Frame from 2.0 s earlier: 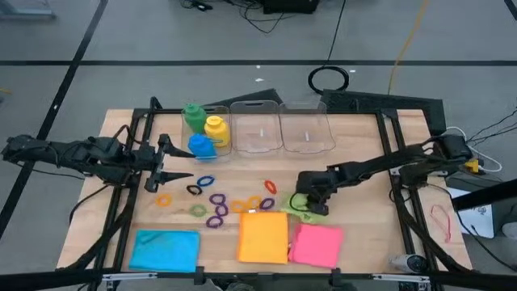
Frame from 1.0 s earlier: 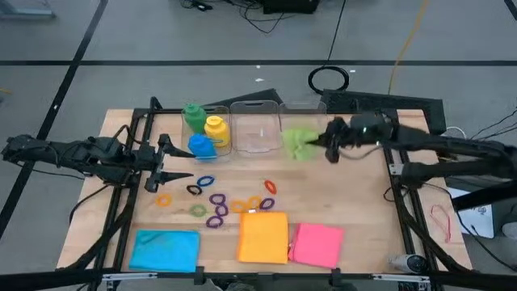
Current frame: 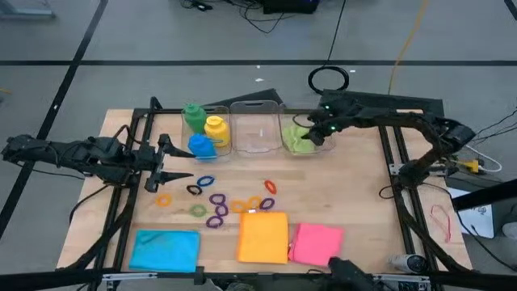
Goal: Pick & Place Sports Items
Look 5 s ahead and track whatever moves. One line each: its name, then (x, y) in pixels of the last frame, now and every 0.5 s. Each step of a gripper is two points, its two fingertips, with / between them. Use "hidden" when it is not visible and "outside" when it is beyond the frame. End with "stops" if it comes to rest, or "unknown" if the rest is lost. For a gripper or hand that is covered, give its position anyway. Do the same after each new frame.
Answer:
pink cloth: (316, 245) (316, 245) (316, 245) (316, 245) (316, 245) (316, 245) (316, 245) (316, 245) (314, 244) (315, 215) (317, 208)
right gripper: (301, 137)/(301, 138) (303, 132)/(305, 135) (303, 128)/(306, 136) (304, 126)/(307, 138) (302, 124)/(306, 138) (301, 122)/(301, 135) (292, 184)/(294, 195) (318, 226)/(317, 237) (316, 227)/(318, 235) (315, 203)/(320, 210) (316, 190)/(320, 199)

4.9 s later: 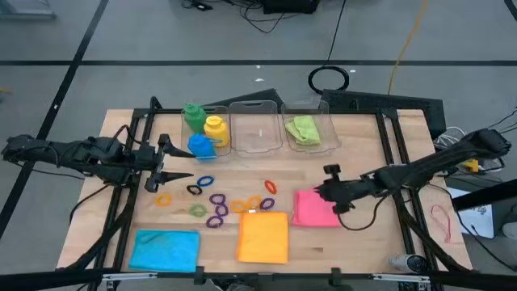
pink cloth: (317, 208) (317, 208) (317, 208) (317, 208) (312, 207) (317, 201) (324, 197) (326, 197) stops
right gripper: (313, 189)/(318, 196) (326, 195)/(327, 208) (313, 196)/(313, 208) (311, 200)/(313, 211) (310, 203)/(312, 209) (319, 203)/(321, 206) (325, 194)/(327, 198) (334, 177)/(336, 186) (337, 177)/(335, 188) (338, 179)/(335, 190) (338, 183)/(336, 188)

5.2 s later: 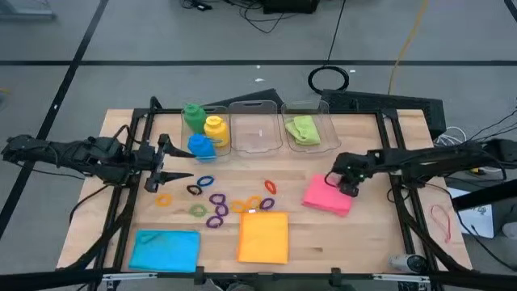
pink cloth: (329, 195) (321, 186) (314, 196) (310, 208) (309, 206) (308, 205) (309, 205) (313, 210) (315, 214) stops
right gripper: (338, 184)/(337, 188) (330, 177)/(331, 180) (322, 189)/(323, 191) (317, 201)/(318, 202) (316, 198)/(317, 200) (314, 196)/(315, 198) (314, 196)/(315, 198) (319, 204)/(321, 207) (321, 211)/(327, 216) (326, 220)/(334, 226) (324, 221)/(331, 223)

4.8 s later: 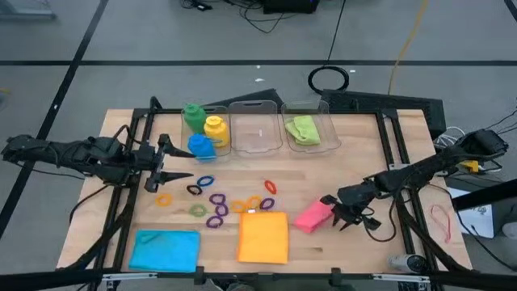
pink cloth: (316, 215) (316, 214) (315, 217) (315, 220) (316, 219) (317, 219) (318, 219) (319, 219) (322, 217) (321, 206) (306, 182)
right gripper: (332, 226)/(339, 231) (312, 212)/(318, 212) (310, 216)/(319, 221) (312, 221)/(321, 227) (312, 217)/(321, 224) (306, 208)/(316, 219) (305, 205)/(316, 218) (310, 210)/(318, 218) (317, 212)/(320, 215) (319, 200)/(321, 203) (309, 175)/(310, 178)

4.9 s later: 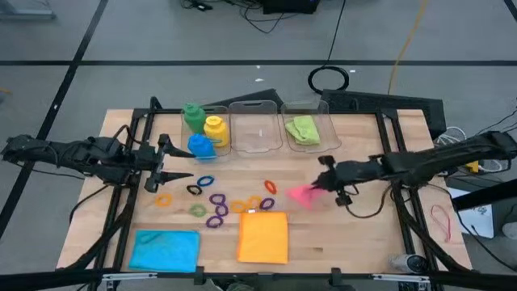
pink cloth: (308, 195) (301, 143) (303, 129) (302, 132) stops
right gripper: (311, 185)/(312, 188) (303, 141)/(304, 143) (302, 125)/(302, 127) (299, 128)/(300, 129) (303, 127)/(304, 128) (303, 127)/(305, 129) (300, 126)/(306, 131) (297, 122)/(303, 130) (296, 123)/(302, 133) (295, 131)/(300, 139) (293, 130)/(296, 135)

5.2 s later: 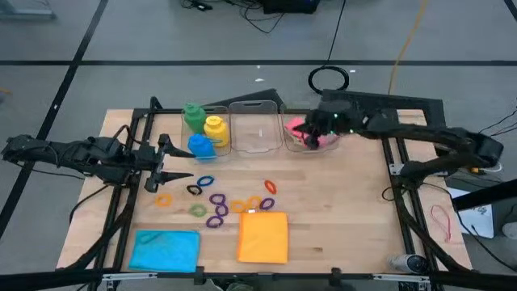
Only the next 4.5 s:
orange cloth: (263, 238) (263, 238) (277, 228) (300, 211) (314, 202) (315, 204) (316, 207) (320, 206) (325, 204) (329, 202)
red hair tie: (271, 187) (271, 187) (271, 184) (272, 179) stops
purple hair tie: (267, 204) (267, 204) (273, 196) (285, 183) (292, 174) (294, 171) stops
right gripper: (292, 129)/(294, 130) (282, 195)/(284, 197) (289, 215)/(291, 217) (304, 203)/(306, 206) (312, 198)/(315, 201) (310, 202)/(313, 205) (308, 206)/(310, 209) (313, 202)/(315, 207) (322, 193)/(323, 200) (332, 184)/(332, 194)

